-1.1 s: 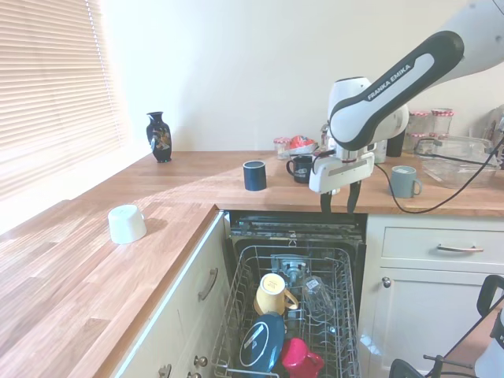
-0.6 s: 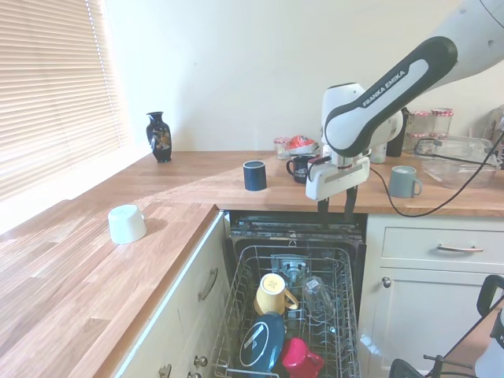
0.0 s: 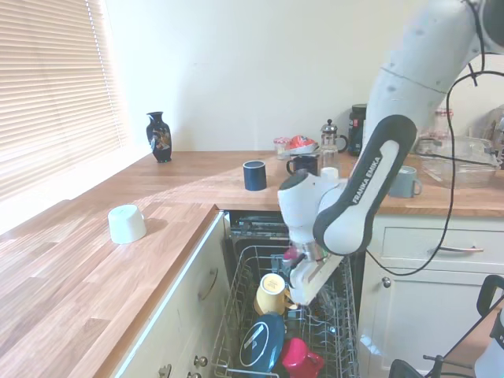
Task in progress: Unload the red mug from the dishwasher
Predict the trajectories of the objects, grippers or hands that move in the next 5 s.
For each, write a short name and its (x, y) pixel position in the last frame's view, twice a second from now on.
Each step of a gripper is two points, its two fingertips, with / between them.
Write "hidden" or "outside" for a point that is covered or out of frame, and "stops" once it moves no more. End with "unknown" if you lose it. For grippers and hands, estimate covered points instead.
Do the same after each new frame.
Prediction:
red mug: (301, 361) (301, 361) (301, 361) (298, 361) (295, 361) (290, 353) (282, 323) (270, 255) (276, 227) (285, 204) (294, 182)
robot gripper: (317, 321)/(331, 307) (308, 369)/(321, 363) (299, 376)/(311, 371) (297, 376)/(309, 369) (297, 375)/(308, 367) (294, 363)/(305, 354) (289, 328)/(300, 319) (278, 259)/(288, 256) (285, 231)/(294, 228) (294, 209)/(303, 205) (302, 186)/(311, 182)

